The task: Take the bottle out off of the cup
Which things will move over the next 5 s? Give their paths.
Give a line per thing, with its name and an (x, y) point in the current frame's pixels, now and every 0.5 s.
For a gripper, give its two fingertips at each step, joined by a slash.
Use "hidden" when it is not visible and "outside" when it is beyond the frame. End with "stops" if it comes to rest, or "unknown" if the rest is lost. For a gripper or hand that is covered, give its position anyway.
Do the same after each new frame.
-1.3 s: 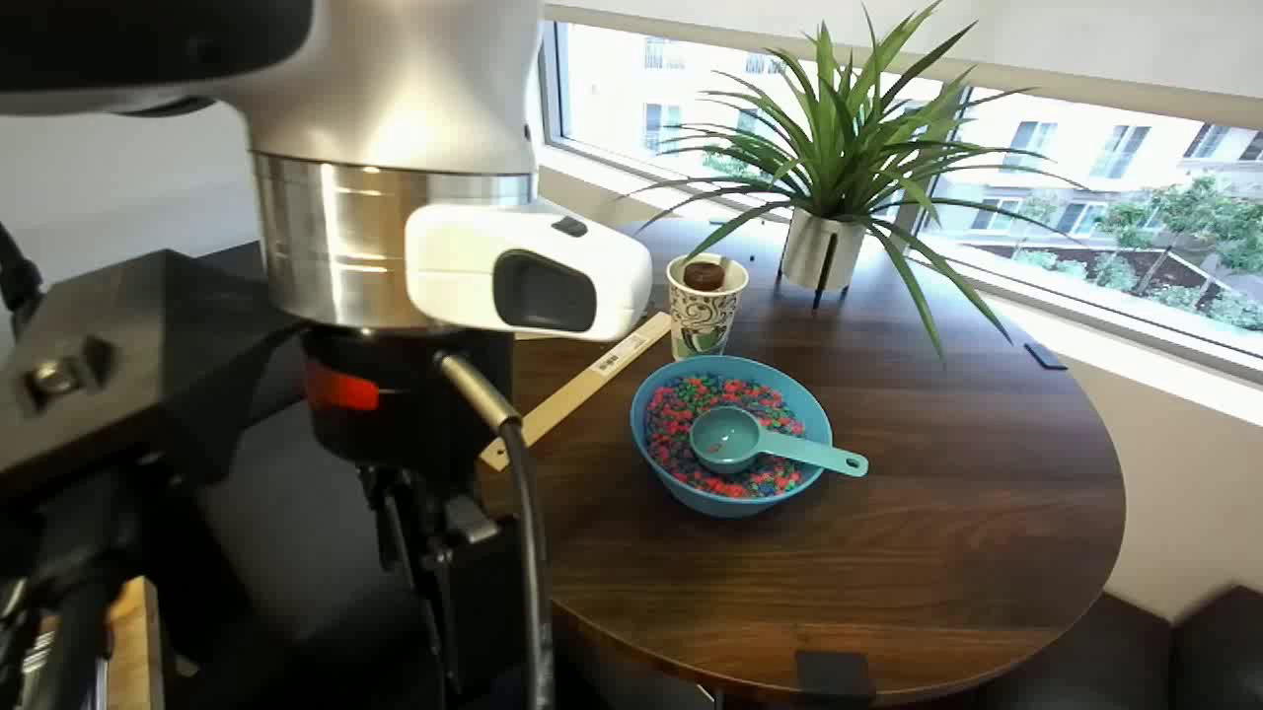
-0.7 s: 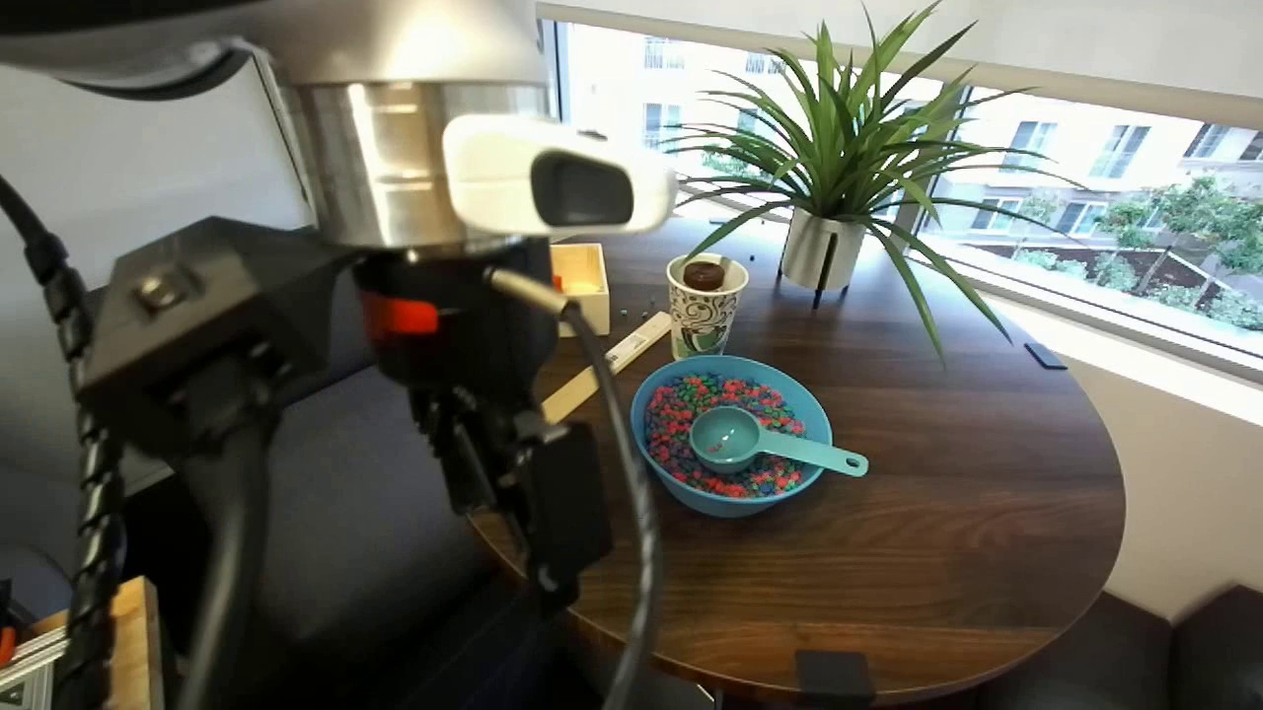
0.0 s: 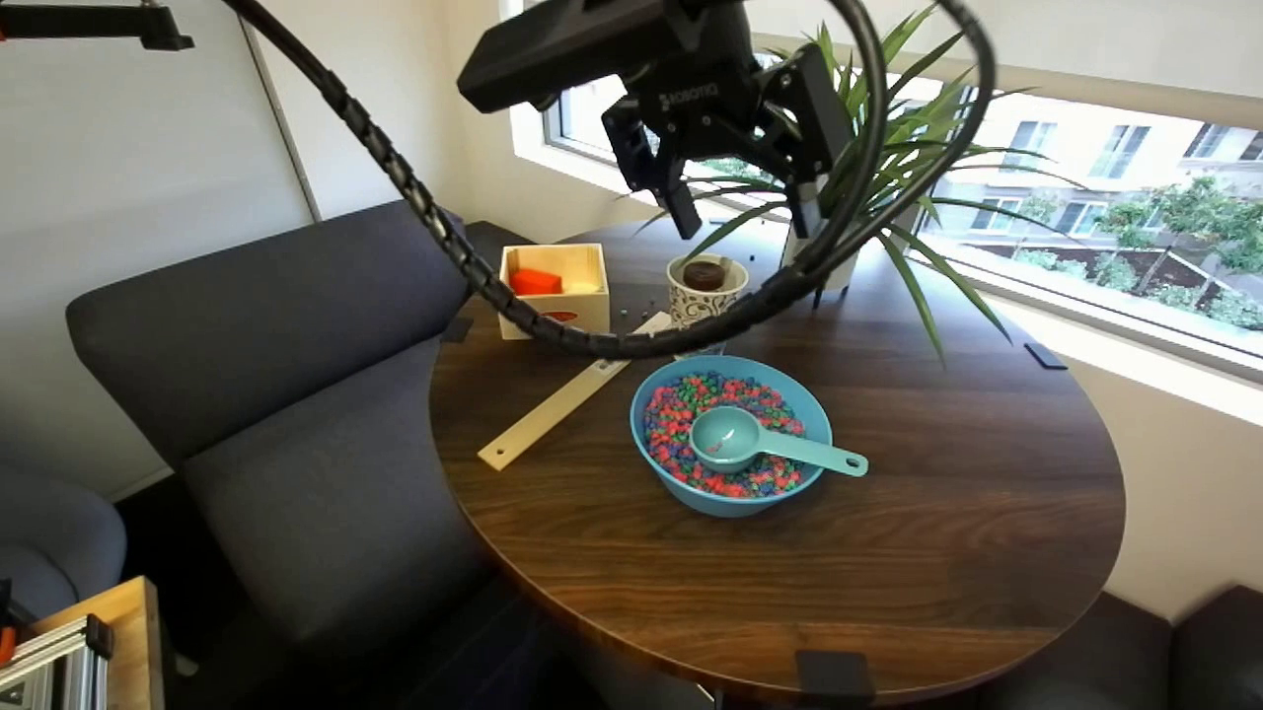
small glass bottle with brown cap: (701, 308) (701, 308) (701, 308) (701, 308) (701, 308) (701, 308) (701, 308) (701, 308) (701, 308) (704, 273) (709, 226)
gripper: (807, 229)/(698, 235) (721, 228)/(633, 232) (729, 244)/(655, 229) (751, 259)/(688, 236) (741, 278)/(693, 256) (732, 279)/(687, 258) (724, 284)/(686, 263) (722, 294)/(684, 273) (721, 293)/(692, 277) (719, 275)/(690, 260) (720, 228)/(688, 216)

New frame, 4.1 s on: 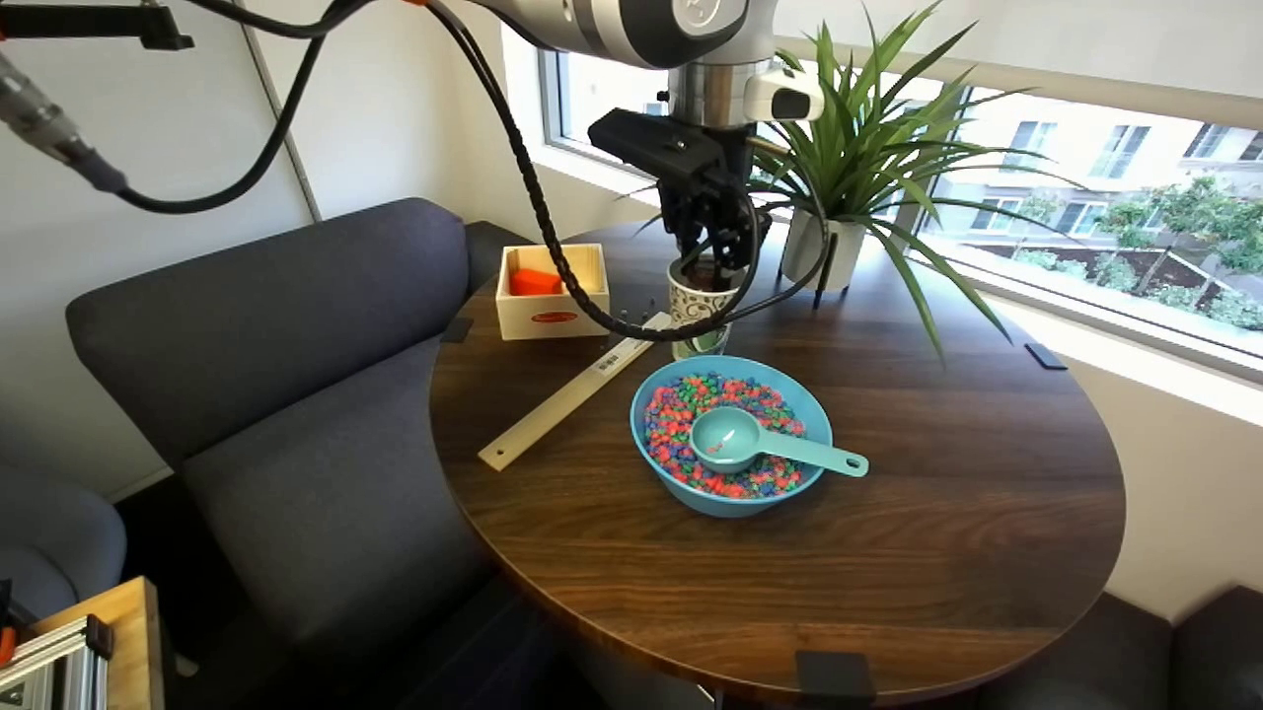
small glass bottle with brown cap: (701, 308) (705, 261) (710, 213) (717, 172) (752, 213) (787, 254) (858, 279) (883, 326) (885, 363) (875, 377) (865, 391)
gripper: (721, 292)/(693, 276) (718, 265)/(689, 250) (723, 209)/(690, 199) (731, 127)/(696, 124) (779, 174)/(747, 160) (800, 223)/(771, 200) (891, 263)/(862, 227) (916, 298)/(892, 265) (901, 349)/(879, 318) (893, 373)/(871, 343) (891, 378)/(859, 334)

